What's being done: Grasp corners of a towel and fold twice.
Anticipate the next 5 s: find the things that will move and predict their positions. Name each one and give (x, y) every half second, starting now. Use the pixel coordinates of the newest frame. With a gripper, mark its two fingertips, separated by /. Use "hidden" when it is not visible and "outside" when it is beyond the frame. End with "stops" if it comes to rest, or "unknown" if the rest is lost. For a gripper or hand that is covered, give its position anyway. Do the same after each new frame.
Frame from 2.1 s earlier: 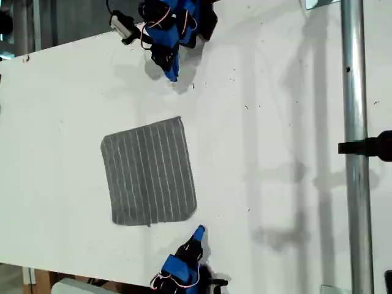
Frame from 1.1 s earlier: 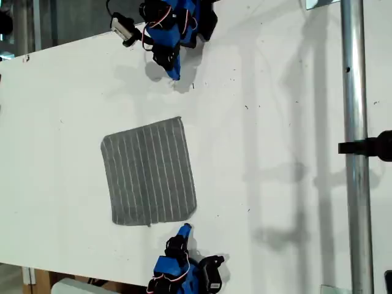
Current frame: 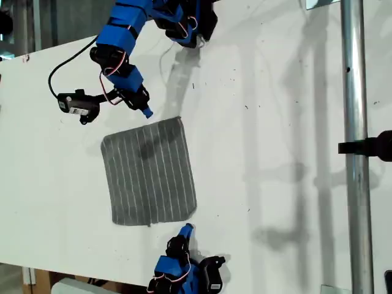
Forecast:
gray striped towel: (149, 173) (149, 173) (149, 173) (148, 173) (148, 173) (148, 173) (148, 173) (148, 173) (148, 173) (147, 173) (158, 169)
robot's left gripper: (190, 226)/(190, 226) (190, 226)/(190, 226) (190, 226)/(190, 226) (190, 226)/(190, 226) (189, 224)/(189, 224) (172, 224)/(172, 224) (153, 221)/(153, 221) (160, 215)/(167, 202) (176, 213)/(181, 201) (183, 211)/(183, 210) (182, 206)/(182, 206)
robot's right gripper: (148, 114)/(148, 114) (151, 116)/(139, 107) (164, 122)/(153, 114) (171, 123)/(161, 116) (169, 127)/(169, 127) (171, 128)/(171, 128) (172, 129)/(172, 129) (172, 129)/(172, 129) (173, 128)/(173, 128) (172, 129)/(172, 129) (175, 124)/(175, 124)

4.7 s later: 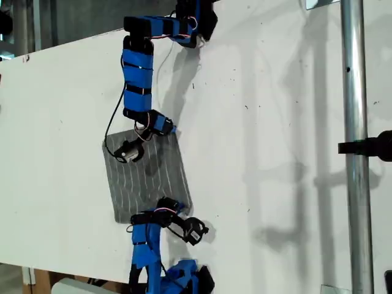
gray striped towel: (147, 173) (168, 165) (182, 162) (166, 161) (143, 164) (153, 163) (156, 163) stops
robot's left gripper: (180, 210)/(181, 209) (192, 202)/(192, 202) (209, 207)/(209, 207) (162, 198)/(162, 198) (131, 201)/(132, 201) (153, 201)/(153, 201) (160, 202)/(162, 198) (146, 221)/(147, 213) (171, 228)/(171, 227) (187, 223)/(187, 223) (192, 224)/(192, 224)
robot's right gripper: (172, 128)/(172, 128) (187, 121)/(187, 121) (205, 119)/(205, 119) (154, 127)/(154, 127) (121, 119)/(121, 119) (152, 123)/(152, 123) (162, 120)/(162, 119) (147, 100)/(141, 84) (164, 76)/(166, 64) (163, 79)/(167, 61) (149, 97)/(152, 79)

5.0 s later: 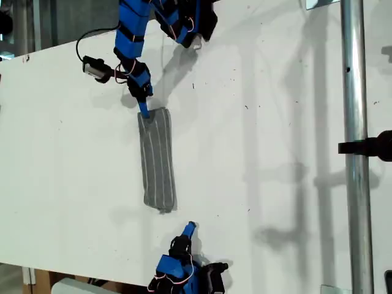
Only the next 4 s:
gray striped towel: (157, 160) (158, 168) (162, 137) (169, 114) (166, 120) (164, 126) stops
robot's right gripper: (149, 97)/(152, 79) (156, 132)/(159, 120) (155, 103)/(155, 103) (158, 93)/(158, 92) (159, 130)/(159, 123) (130, 119)/(131, 114) (146, 90)/(146, 90) (172, 76)/(173, 74) (191, 77)/(192, 73)

